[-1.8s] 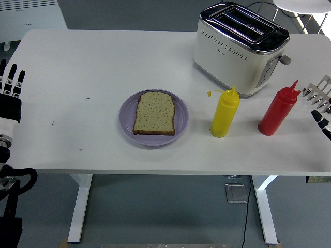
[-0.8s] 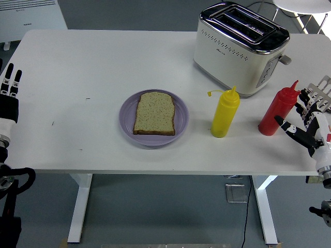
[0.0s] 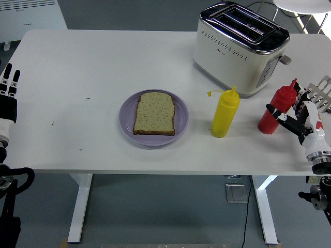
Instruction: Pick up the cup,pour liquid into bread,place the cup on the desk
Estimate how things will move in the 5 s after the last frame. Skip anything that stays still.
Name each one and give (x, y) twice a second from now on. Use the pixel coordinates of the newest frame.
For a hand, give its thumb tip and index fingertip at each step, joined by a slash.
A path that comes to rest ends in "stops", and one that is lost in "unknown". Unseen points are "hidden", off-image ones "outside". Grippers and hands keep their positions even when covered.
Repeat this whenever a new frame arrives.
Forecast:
red squeeze bottle: (277, 109) (277, 109) (279, 107) (279, 107) (284, 106) (287, 106) (296, 105) (303, 99) (313, 82) (319, 34) (283, 10)
right robot hand: (267, 105)/(295, 81) (263, 102)/(289, 79) (265, 98)/(294, 76) (265, 99)/(290, 81) (274, 96)/(289, 84) (280, 94)/(290, 85) (286, 98)/(295, 83) (292, 93)/(301, 76) (301, 79)/(309, 56) (302, 27)/(308, 13) (263, 12)/(263, 1)

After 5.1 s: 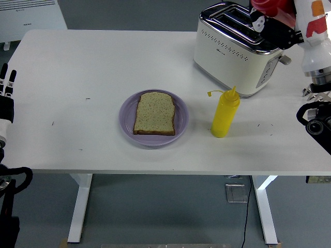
red squeeze bottle: (274, 7) (220, 20) (220, 21) (229, 5) (229, 4) (215, 24) (233, 12) (270, 0) (309, 7) (325, 24) (330, 42)
right robot hand: (253, 11)/(252, 0) (216, 35)/(203, 1) (217, 32)/(202, 2) (227, 11)/(213, 1) (227, 13)/(211, 0) (214, 35)/(201, 7) (223, 19)/(215, 4) (255, 2)/(254, 0) (299, 0)/(301, 0) (322, 8)/(322, 0) outside

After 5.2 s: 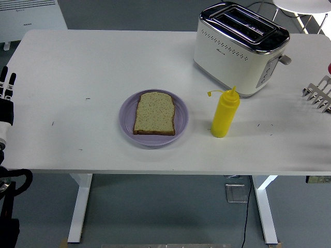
red squeeze bottle: (330, 49) (330, 74) (330, 94) (330, 111) (330, 117) stops

